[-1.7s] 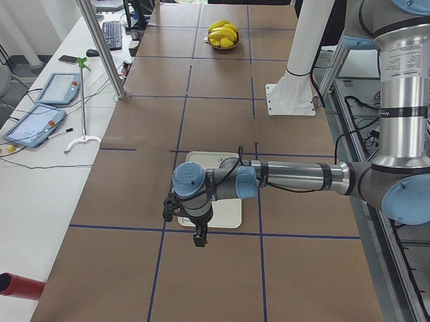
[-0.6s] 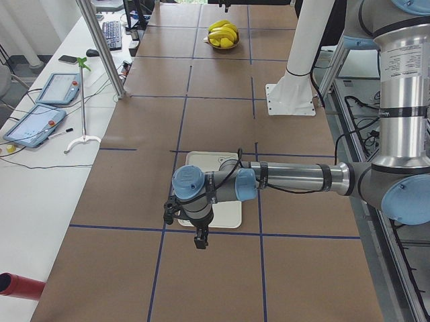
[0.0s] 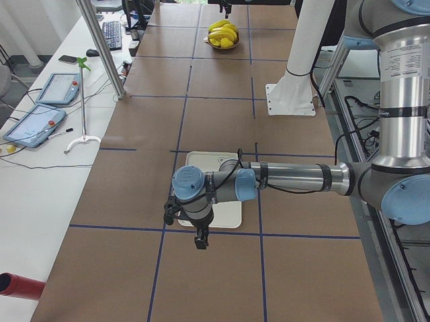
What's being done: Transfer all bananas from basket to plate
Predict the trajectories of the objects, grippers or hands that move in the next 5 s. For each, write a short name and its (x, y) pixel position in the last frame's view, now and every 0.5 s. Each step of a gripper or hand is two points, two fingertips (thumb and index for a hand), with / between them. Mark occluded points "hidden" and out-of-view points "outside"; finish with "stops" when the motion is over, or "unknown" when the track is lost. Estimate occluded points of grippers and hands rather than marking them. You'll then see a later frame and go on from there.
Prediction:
bright yellow banana: (219, 25) (218, 25) (218, 25) (217, 25) (216, 24) (213, 21) (211, 18) (209, 19) (209, 32) (212, 45) (218, 58)
robot's left gripper: (206, 244)/(210, 220) (206, 244)/(209, 219) (206, 244)/(209, 219) (206, 244)/(209, 220) (206, 244)/(209, 219) (203, 235)/(209, 212) (188, 206)/(198, 185) (178, 178)/(188, 159) (187, 154)/(196, 136) (204, 124)/(208, 106) (211, 96)/(213, 79)
robot's right gripper: (226, 20)/(221, 15) (226, 24)/(221, 18) (227, 27)/(221, 21) (226, 27)/(222, 23) (224, 26)/(222, 23) (221, 16)/(219, 14) (216, 14)/(214, 12) (216, 22)/(214, 21) (216, 37)/(215, 36) (218, 51)/(217, 50) (222, 62)/(221, 62)

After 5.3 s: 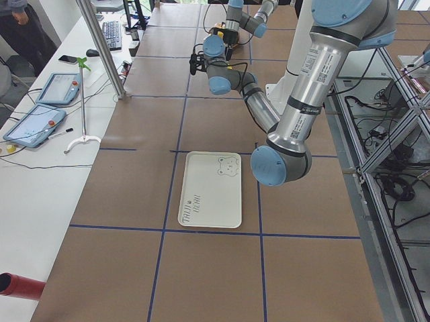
bright yellow banana: (221, 66) (220, 72) (221, 73) (222, 74) (222, 74) (222, 75) (222, 78) (217, 95) (213, 113) (210, 137) (211, 174)
robot's left gripper: (213, 88)/(214, 71) (212, 79)/(212, 62) (215, 79)/(214, 62) (216, 78)/(215, 66) (217, 77)/(216, 66) (217, 77)/(216, 71) (216, 78)/(215, 72) (212, 94)/(211, 89) (203, 127)/(201, 122) (200, 161)/(198, 156) (194, 195)/(192, 190)
robot's right gripper: (224, 70)/(223, 69) (228, 76)/(227, 76) (230, 77)/(229, 78) (230, 77)/(229, 78) (230, 77)/(229, 77) (231, 77)/(229, 77) (232, 73)/(228, 74) (231, 64)/(228, 65) (222, 55)/(221, 55) (215, 51)/(215, 48) (214, 41)/(212, 37)

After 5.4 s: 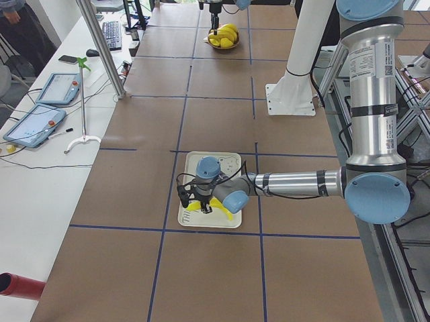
bright yellow banana: (211, 205) (210, 211) (208, 217) stops
human hand on the right: (19, 18)/(16, 23) (18, 18)/(15, 23) (17, 17)/(14, 22) (22, 12)/(24, 16) (31, 12)/(35, 15) (42, 14)/(46, 17) (53, 16)/(57, 19) (43, 21)/(46, 24) (33, 24)/(36, 27) outside outside
robot's left gripper: (202, 210)/(200, 203) (203, 215)/(200, 208) (200, 214)/(196, 196) (194, 194)/(192, 173) stops
robot's right gripper: (215, 36)/(213, 31) (216, 35)/(213, 30) (216, 35)/(214, 30) (220, 33)/(218, 26) (224, 35)/(221, 28) (224, 37)/(222, 31) (224, 38)/(221, 31) (224, 38)/(221, 32) (224, 38)/(222, 34) (224, 38)/(222, 35) (223, 35)/(221, 32)

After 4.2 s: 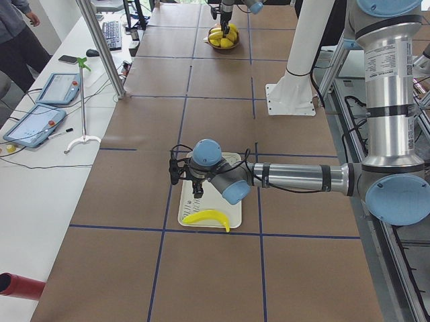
darker yellow banana: (222, 36) (222, 34) (222, 32) (220, 30) (220, 42) (220, 55) (221, 65) (222, 73) stops
human hand on the left: outside outside outside outside outside outside (16, 44)/(17, 53) (20, 41)/(20, 52) (14, 46)/(14, 58) (7, 51)/(7, 63) (12, 54)/(12, 66)
human hand on the right: (32, 23)/(36, 26) outside outside outside outside outside (53, 26)/(56, 30) (52, 28)/(54, 34) (49, 27)/(52, 33) (46, 27)/(51, 33) (34, 26)/(39, 32)
robot's left gripper: (195, 193)/(193, 172) (195, 193)/(193, 172) (195, 191)/(193, 170) (193, 179)/(193, 158) (189, 146)/(189, 126) (193, 115)/(191, 96) (200, 91)/(197, 73) (209, 83)/(205, 66) (217, 80)/(214, 64) (217, 78)/(215, 65) (215, 76)/(214, 70)
robot's right gripper: (224, 39)/(222, 34) (223, 38)/(222, 35) (223, 32)/(221, 29) (220, 32)/(219, 29) (219, 44)/(218, 42) (219, 57)/(219, 56) (221, 66)/(221, 66) (222, 74)/(221, 73) (223, 75)/(223, 74) stops

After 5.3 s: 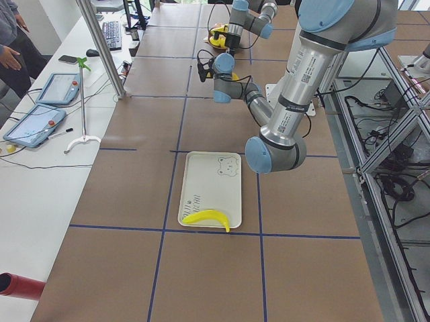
darker yellow banana: (224, 75) (220, 88) (216, 102) (218, 124) (215, 146) (209, 169) (202, 192) (202, 198) (202, 201) stops
human hand on the right: (22, 27)/(29, 32) (31, 28)/(36, 32) (39, 30)/(44, 33) outside outside outside outside outside outside outside outside
robot's left gripper: (214, 77)/(213, 71) (211, 86)/(210, 80) (208, 107)/(206, 101) (210, 128)/(207, 123) (205, 156)/(203, 151) (196, 183)/(193, 177) (189, 205)/(186, 200) (192, 211)/(186, 200) (192, 186)/(183, 169) (201, 155)/(193, 139) (204, 150)/(197, 134)
robot's right gripper: (226, 72)/(224, 72) (224, 67)/(223, 66) (216, 57)/(215, 55) (212, 48)/(211, 45) (213, 37)/(211, 32) (217, 33)/(214, 27) (217, 33)/(214, 27) (217, 33)/(214, 27) (217, 32)/(214, 25) (222, 28)/(220, 21) (225, 29)/(223, 23)

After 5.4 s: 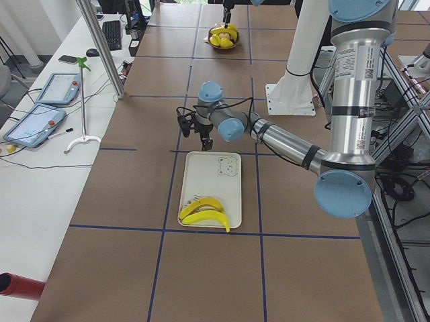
robot's right gripper: (227, 29)/(225, 24) (229, 33)/(228, 28) (229, 33)/(228, 28) (230, 33)/(229, 27) (230, 33)/(228, 28) (230, 35)/(229, 30) (230, 36)/(229, 31) (232, 38)/(230, 33) (232, 39)/(231, 35) (232, 38)/(232, 35) (232, 32)/(231, 29)

